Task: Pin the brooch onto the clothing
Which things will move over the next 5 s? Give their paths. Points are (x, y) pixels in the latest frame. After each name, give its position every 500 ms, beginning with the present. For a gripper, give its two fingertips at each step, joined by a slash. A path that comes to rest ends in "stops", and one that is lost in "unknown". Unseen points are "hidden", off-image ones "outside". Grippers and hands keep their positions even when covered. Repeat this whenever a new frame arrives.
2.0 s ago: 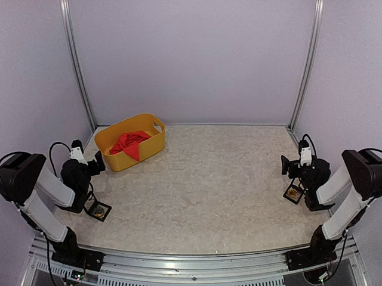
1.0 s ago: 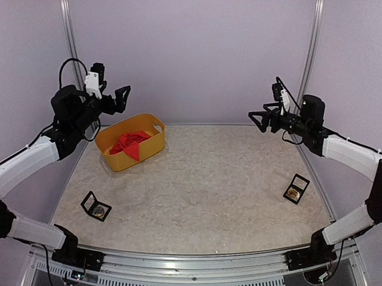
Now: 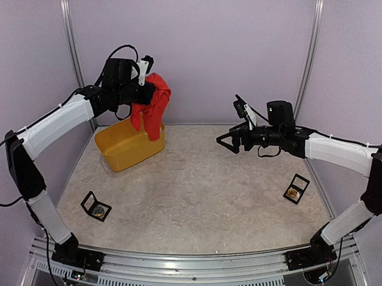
red T-shirt: (152, 106) (208, 154) (222, 179) (230, 194) (230, 194) (230, 194) (233, 186) (231, 161) (200, 131) (204, 102) (203, 135)
yellow plastic basket: (130, 142) (130, 142) (127, 139) (109, 132) (102, 132) stops
robot's left gripper: (152, 90)/(154, 90) (191, 139)/(206, 155) (163, 151)/(173, 155) (125, 135)/(133, 135) (119, 131)/(131, 131) (195, 171)/(205, 190) (198, 200)/(200, 208) (170, 145)/(171, 145) (121, 85)/(121, 85) (141, 52)/(141, 52) (146, 111)/(150, 113)
robot's right gripper: (217, 140)/(229, 131) (233, 123)/(250, 115) (233, 142)/(252, 136) (230, 150)/(248, 148) (229, 161)/(246, 157) (245, 181)/(257, 177) (252, 181)/(252, 181) (269, 109)/(269, 109) (284, 78)/(284, 78) (264, 41)/(265, 41) (232, 120)/(232, 120)

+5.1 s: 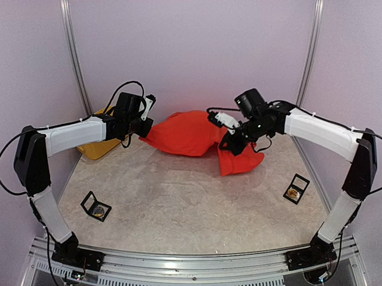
red T-shirt: (203, 140) (188, 179) (188, 178) (191, 180) (196, 189) stops
robot's left gripper: (141, 120)/(150, 124) (127, 134)/(144, 139) (186, 188)/(190, 195) (185, 225)/(187, 231) (180, 219)/(184, 228) (158, 173)/(166, 175) (153, 162)/(167, 167) (168, 138)/(190, 150) (164, 147)/(185, 161) (163, 150)/(184, 164) (164, 152)/(185, 168)
robot's right gripper: (220, 148)/(220, 148) (171, 204)/(176, 190) (236, 153)/(236, 152) (255, 172)/(255, 172) (259, 163)/(259, 163) (265, 158)/(265, 158) (269, 148)/(271, 148) (275, 180)/(292, 179) (282, 187)/(299, 190) (281, 191)/(297, 195) (286, 191)/(300, 194)

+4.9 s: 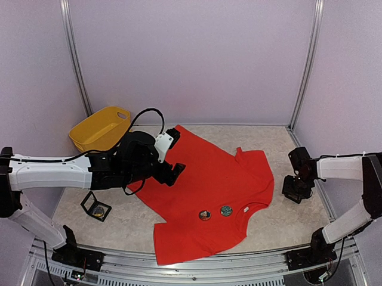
round gold brooch with white back: hidden hidden hidden (245, 153) (222, 148) (212, 146) (206, 145) (192, 138) (190, 159) stops
robot's left gripper: (164, 151)/(184, 167) (165, 151)/(185, 167) (166, 151)/(186, 167) (175, 143)/(193, 156) (191, 130)/(205, 139) (198, 141)/(206, 145) (203, 143)/(203, 144) (189, 137)/(189, 137) (190, 162)/(190, 162) stops
robot's right gripper: (285, 191)/(299, 194) (289, 191)/(298, 192) (288, 186)/(297, 188) (254, 159)/(262, 157) (215, 151)/(223, 143) (200, 153)/(208, 143) (197, 151)/(206, 141) (222, 122)/(239, 111) (206, 137)/(212, 139) (197, 152)/(199, 154) (196, 158)/(196, 160)

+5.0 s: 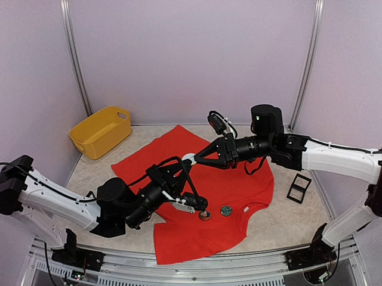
round gold brooch with white back: (189, 159) (189, 157) (198, 135) (205, 122) (194, 149) (194, 150) (193, 148) (191, 139) (192, 134) stops
robot's left gripper: (190, 162)/(191, 162) (189, 160)/(190, 164) (169, 120)/(188, 149) (180, 103)/(180, 121) (191, 132)/(192, 140) (187, 141)/(187, 145) (190, 148)/(190, 148) (187, 141)/(187, 141) (188, 133)/(188, 133) stops
robot's right gripper: (196, 158)/(196, 160) (195, 159)/(195, 159) (206, 134)/(206, 134) (219, 121)/(219, 121) (201, 148)/(201, 148) (201, 150)/(201, 150) (201, 149)/(201, 149) (213, 148)/(217, 125) (193, 138)/(196, 127) (193, 134)/(195, 128) (191, 133)/(194, 129)

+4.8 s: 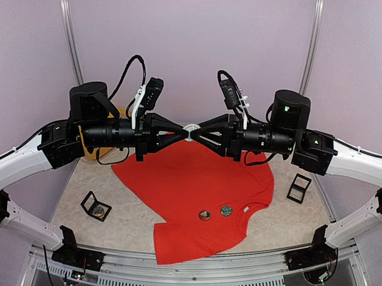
round gold brooch with white back: (192, 132) (192, 131) (192, 136) (192, 138) (192, 137) (192, 136) (193, 137) (195, 139) stops
robot's left gripper: (188, 133)/(188, 134) (188, 133)/(188, 133) (187, 137)/(187, 137) (187, 137)/(187, 138) (187, 137)/(187, 138) (183, 128)/(184, 137) (185, 136)/(185, 136) (189, 141)/(189, 141) (187, 139)/(187, 139) (188, 141)/(188, 141) (189, 141)/(189, 142)
robot's right gripper: (192, 133)/(194, 128) (190, 132)/(194, 126) (190, 149)/(192, 127) (210, 133)/(210, 121) (196, 139)/(196, 137) (198, 139)/(198, 139) (198, 141)/(198, 140) (196, 142)/(197, 131) (195, 147)/(196, 134) (195, 143)/(196, 133) (195, 141)/(197, 135)

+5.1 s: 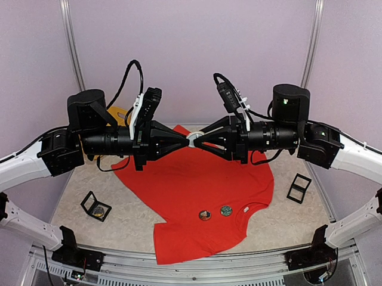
red T-shirt: (196, 189) (196, 189) (196, 189) (196, 189) (196, 189) (196, 189) (196, 189) (195, 189) (190, 192) (185, 195) (185, 195)
round gold brooch with white back: (196, 139) (195, 139) (194, 141) (193, 141) (193, 140) (198, 138) (222, 165) (238, 183) (228, 176) (219, 169) (216, 170)
robot's left gripper: (189, 141)/(189, 142) (189, 141)/(189, 141) (187, 142)/(187, 142) (186, 142)/(186, 142) (186, 141)/(186, 142) (187, 134)/(189, 146) (173, 166)/(183, 170) (148, 201)/(159, 201) (158, 188)/(170, 194) (190, 201)/(196, 212) (190, 195)/(195, 206)
robot's right gripper: (195, 141)/(196, 135) (193, 141)/(195, 133) (198, 148)/(199, 131) (205, 140)/(206, 132) (197, 142)/(198, 140) (199, 142)/(199, 142) (226, 164)/(226, 164) (241, 184)/(241, 184) (234, 180)/(234, 180) (221, 169)/(221, 169) (219, 171)/(219, 171)

